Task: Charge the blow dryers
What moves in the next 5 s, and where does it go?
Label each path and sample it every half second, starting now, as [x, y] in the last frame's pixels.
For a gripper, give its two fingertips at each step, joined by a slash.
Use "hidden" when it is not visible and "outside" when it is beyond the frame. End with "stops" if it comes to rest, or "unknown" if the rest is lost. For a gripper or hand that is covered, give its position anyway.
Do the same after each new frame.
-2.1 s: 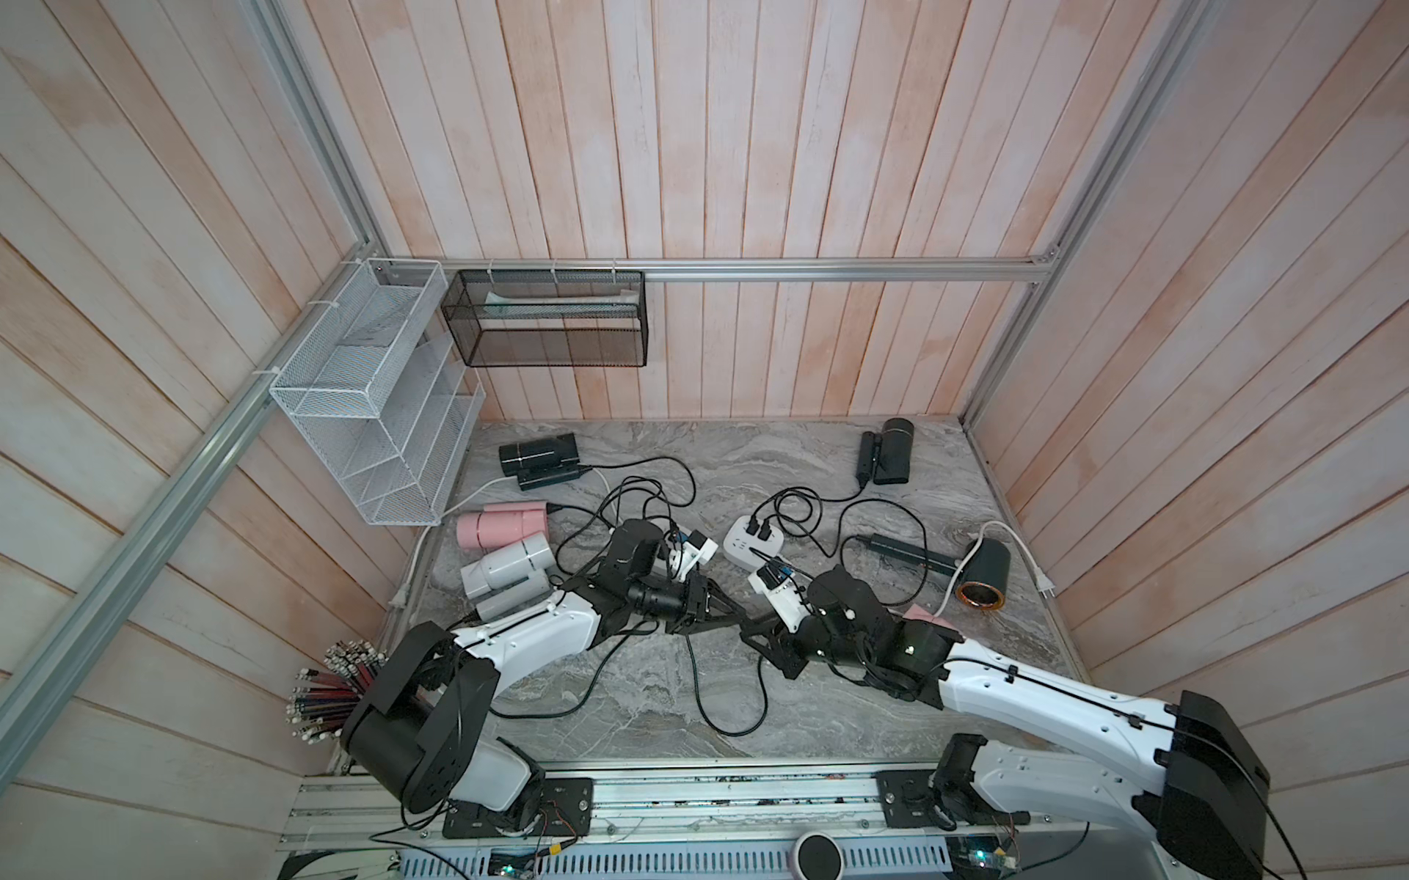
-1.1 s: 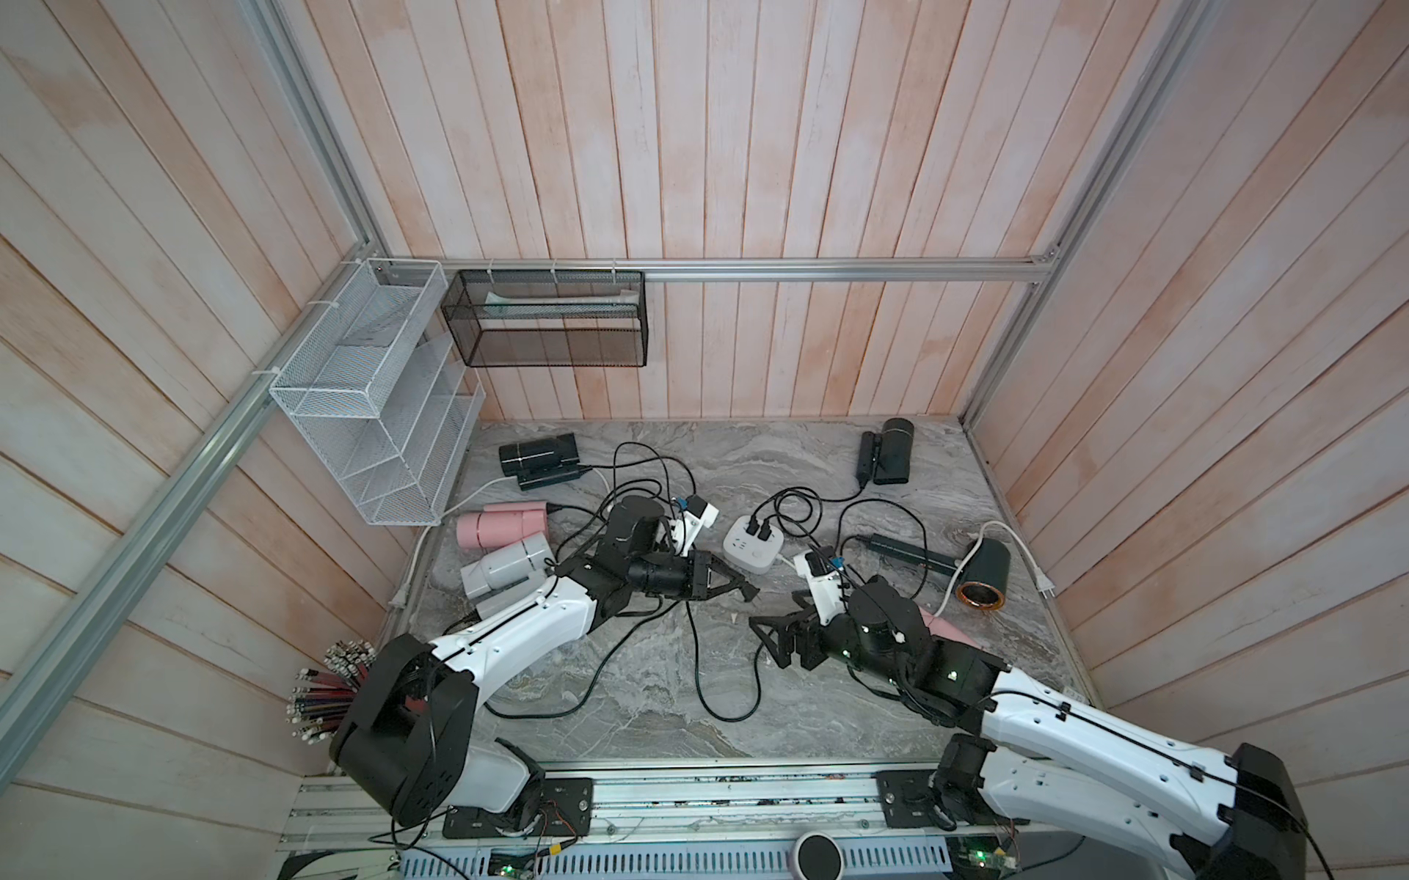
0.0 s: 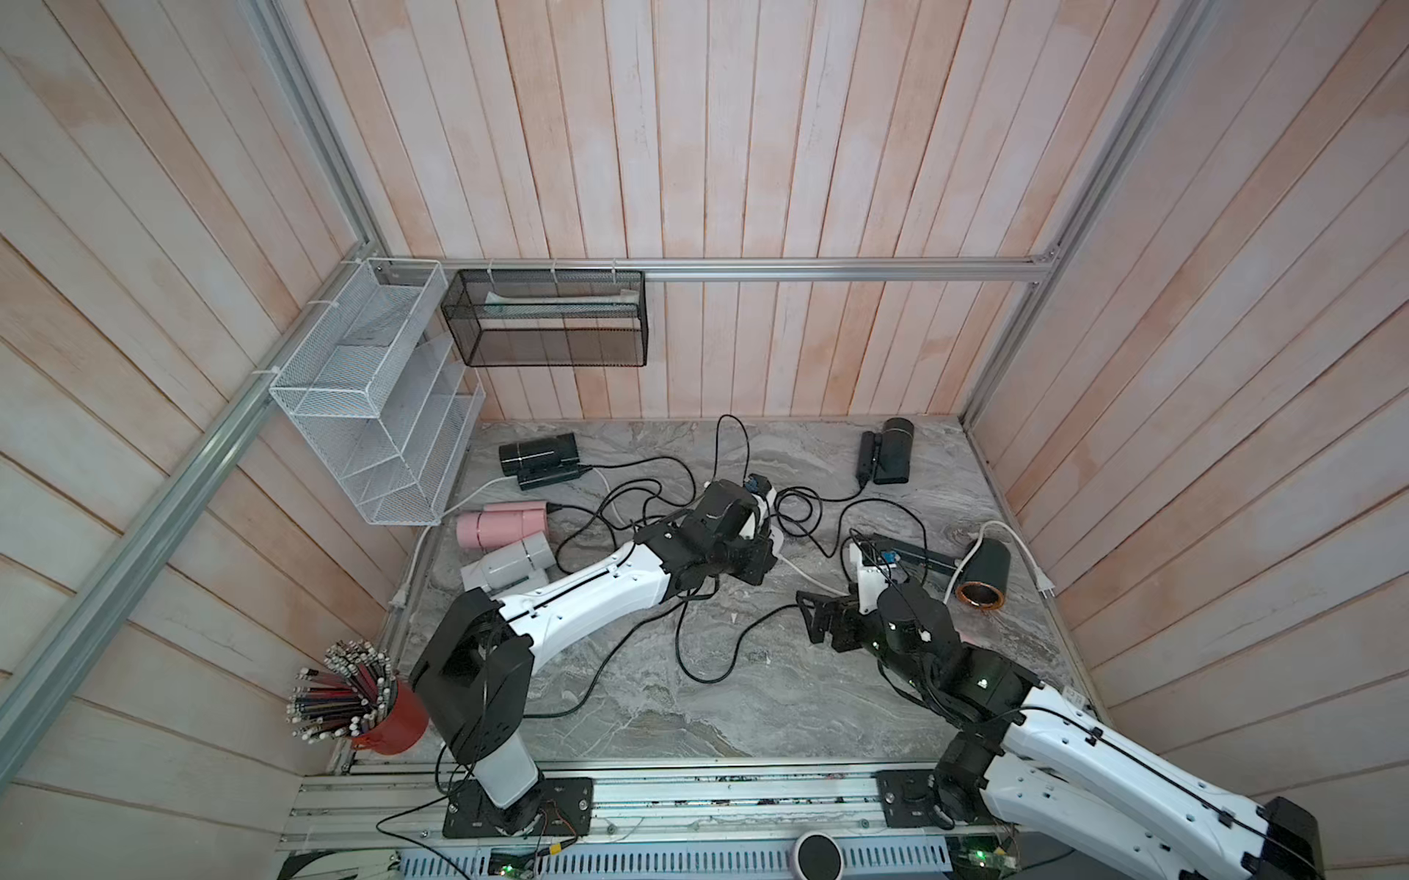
robot's left gripper: [765, 551]/[770, 553] [751, 536]/[756, 538] [752, 530]/[757, 532] [748, 532]/[753, 533] stops

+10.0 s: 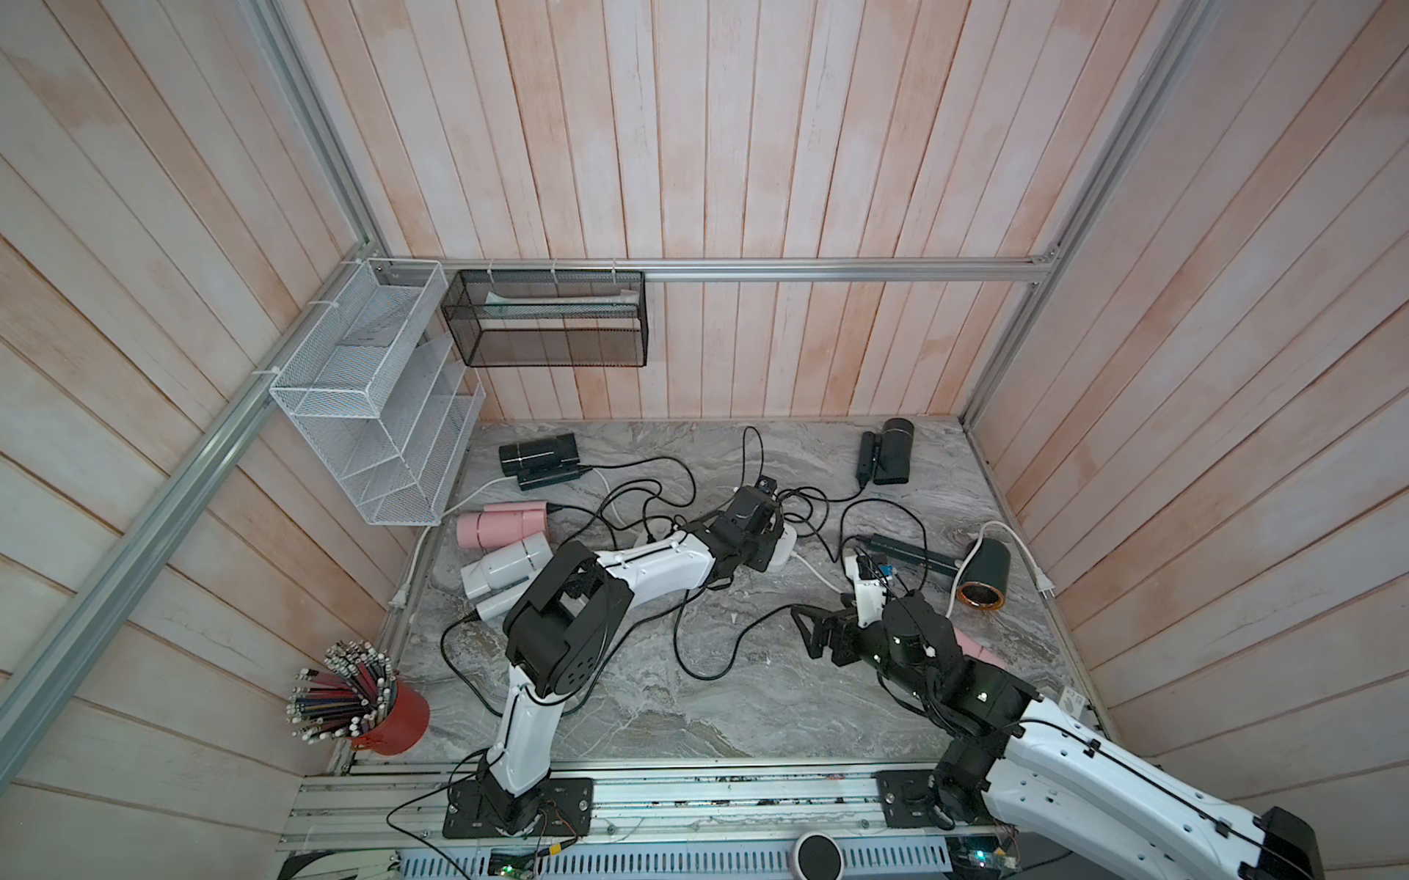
robot's left gripper: [756, 539]/[761, 541] [760, 538]/[765, 540] [761, 538]/[765, 540] [761, 539]/[766, 541] [758, 542]/[767, 545] [742, 563]/[763, 573] [726, 522]/[778, 538] [634, 537]/[688, 542] [559, 558]/[615, 555] [518, 554]/[574, 547] [524, 544]/[579, 544]
robot's right gripper: [794, 608]/[840, 598] [796, 607]/[843, 597] [796, 607]/[843, 597] [795, 607]/[843, 597] [795, 608]/[843, 598] [796, 607]/[843, 597] [798, 588]/[848, 579] [815, 552]/[873, 546] [853, 534]/[913, 538] [888, 531]/[947, 543] [900, 535]/[958, 550]

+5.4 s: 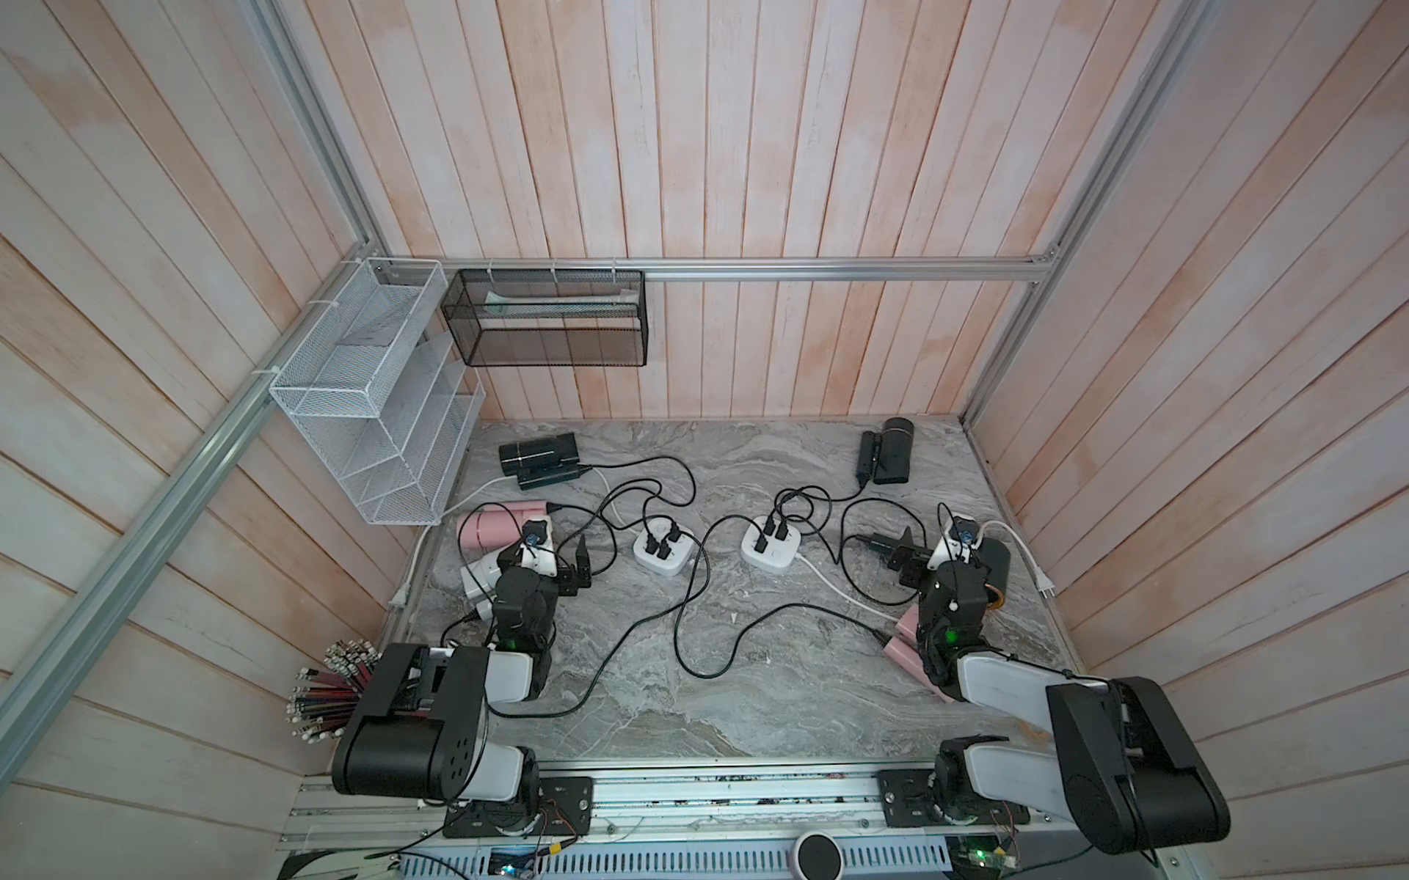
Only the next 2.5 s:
robot's right gripper: [908, 530]/[965, 546] [906, 528]/[962, 541] [901, 528]/[956, 538] [881, 530]/[935, 529] stops

